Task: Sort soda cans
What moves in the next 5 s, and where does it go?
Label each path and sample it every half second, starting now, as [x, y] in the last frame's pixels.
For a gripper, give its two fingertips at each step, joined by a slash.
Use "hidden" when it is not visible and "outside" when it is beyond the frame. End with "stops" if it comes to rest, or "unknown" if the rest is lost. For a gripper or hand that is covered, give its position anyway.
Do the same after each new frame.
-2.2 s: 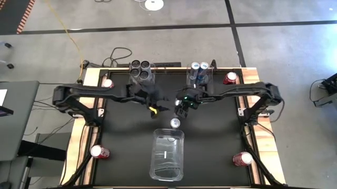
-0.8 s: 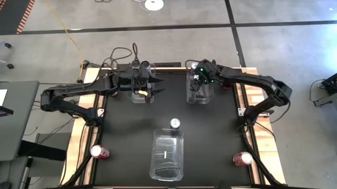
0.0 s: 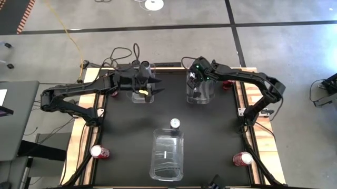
robot's left gripper: [162, 81]/[164, 89] [162, 87]/[163, 95] [162, 102]/[161, 110] [168, 114]/[167, 123] [170, 117]/[168, 126] stops
robot's right gripper: [188, 78]/[194, 72] [189, 76]/[198, 68] [191, 89]/[197, 81] [186, 119]/[189, 109] [174, 131]/[177, 121] [173, 130]/[177, 120] [175, 124]/[180, 112] [174, 127]/[178, 114] [173, 130]/[177, 117] [171, 127]/[175, 115] [171, 127]/[175, 115]

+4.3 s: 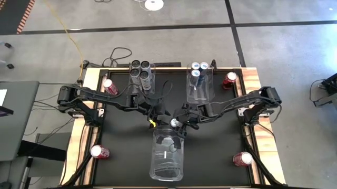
blue soda can: [175, 124] [175, 122] [176, 120] [183, 107] [197, 86] [203, 82] [200, 81] [201, 80] [201, 80] [203, 80] [204, 81]
robot's left gripper: [171, 116]/[169, 125] [171, 116]/[169, 125] [171, 110]/[171, 119] [165, 91]/[167, 99] [155, 89]/[158, 97] [151, 90]/[154, 98] [147, 92]/[150, 100] [137, 90]/[142, 97] [134, 91]/[139, 98] [131, 89]/[137, 96] [113, 91]/[122, 95]
robot's right gripper: [171, 129]/[175, 117] [171, 127]/[175, 115] [172, 126]/[175, 116] [178, 109]/[181, 102] [199, 82]/[204, 76] [202, 79]/[207, 75] [197, 79]/[203, 75] [200, 75]/[205, 70] [199, 75]/[205, 70] [198, 76]/[205, 69] [201, 66]/[210, 60]

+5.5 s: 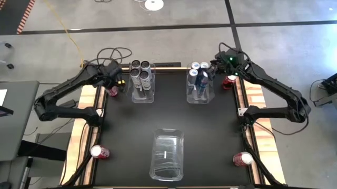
red soda can: [110, 87] [110, 87] [110, 87] [110, 87] [111, 87] [117, 88] [124, 90] [131, 92] [158, 122] [163, 142] [164, 140]
robot's left gripper: [110, 83]/[123, 87] [100, 83]/[114, 83] [102, 84]/[115, 83] [105, 88]/[118, 84] [107, 86]/[117, 83] [103, 82]/[113, 81] [109, 80]/[117, 83] [127, 87]/[132, 95] [155, 115]/[156, 126] [165, 133]/[163, 146] [164, 132]/[163, 143]
robot's right gripper: [201, 68]/[210, 62] [196, 70]/[204, 62] [195, 71]/[203, 63] [195, 71]/[203, 63] [196, 72]/[203, 64] [196, 77]/[203, 70] [188, 77]/[194, 71] [191, 94]/[198, 88] [197, 100]/[204, 92] [202, 108]/[207, 98] [207, 123]/[212, 112]

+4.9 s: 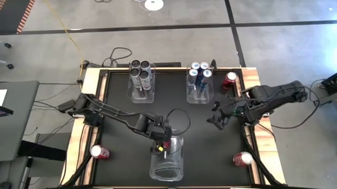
red soda can: [164, 141] [163, 137] [162, 133] [162, 132] stops
clear plastic bin: [167, 155] [167, 148] [166, 143] stops
robot's left gripper: [164, 132]/[164, 144] [162, 122]/[163, 133] [164, 119]/[165, 131] [165, 120]/[166, 132] [165, 121]/[168, 134] [168, 118]/[171, 132] [163, 105]/[167, 120] [164, 106]/[167, 121] [164, 107]/[166, 122] [165, 107]/[167, 122] [160, 98]/[162, 113]
robot's right gripper: [207, 122]/[212, 111] [208, 125]/[213, 115] [208, 126]/[214, 116] [211, 133]/[217, 123] [212, 135]/[218, 124] [219, 138]/[224, 128] [233, 153]/[241, 143] [242, 157]/[252, 148] [240, 161]/[251, 151] [240, 167]/[251, 158] [239, 163]/[247, 156]

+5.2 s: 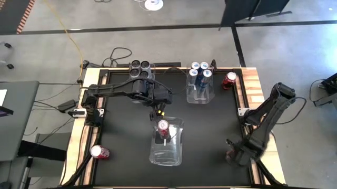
red soda can: [234, 155] [210, 140] [196, 137] [182, 134] [171, 131] [173, 130] stops
robot's left gripper: [156, 97]/[159, 111] [154, 95]/[157, 109] [149, 86]/[154, 100] [142, 80]/[150, 93] [134, 76]/[144, 88] [134, 77]/[143, 88] [128, 80]/[135, 94] [126, 85]/[131, 98] [124, 92]/[125, 106] [123, 92]/[125, 105] [122, 94]/[125, 106]
robot's right gripper: [235, 158]/[243, 152] [212, 143]/[219, 135] [190, 130]/[196, 121] [178, 130]/[181, 120] [178, 134]/[179, 123] [177, 134]/[178, 124] [175, 130]/[177, 120] [175, 131]/[175, 119] [174, 131]/[175, 117] [183, 102]/[189, 89] [195, 72]/[205, 64]

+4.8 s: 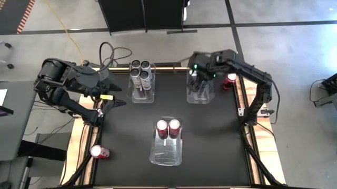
red soda can: [229, 81] [229, 81] [229, 81] [229, 81] [229, 81] [229, 81] [229, 81] [229, 81] [228, 81] [227, 82] [221, 84]
robot's left gripper: [122, 91]/[126, 104] [123, 97]/[126, 109] [131, 94]/[137, 109] [132, 83]/[139, 98] [134, 75]/[139, 91] [134, 75]/[138, 89] [131, 76]/[135, 90] [126, 78]/[131, 92] [126, 77]/[131, 91] [127, 77]/[132, 90] [129, 74]/[134, 88]
robot's right gripper: [190, 83]/[200, 72] [206, 58]/[218, 52] [219, 58]/[232, 56] [221, 66]/[233, 65] [216, 71]/[227, 69] [217, 64]/[230, 65] [229, 71]/[240, 76] [226, 74]/[236, 80] [226, 76]/[236, 82] [226, 76]/[235, 82] [218, 80]/[227, 83]

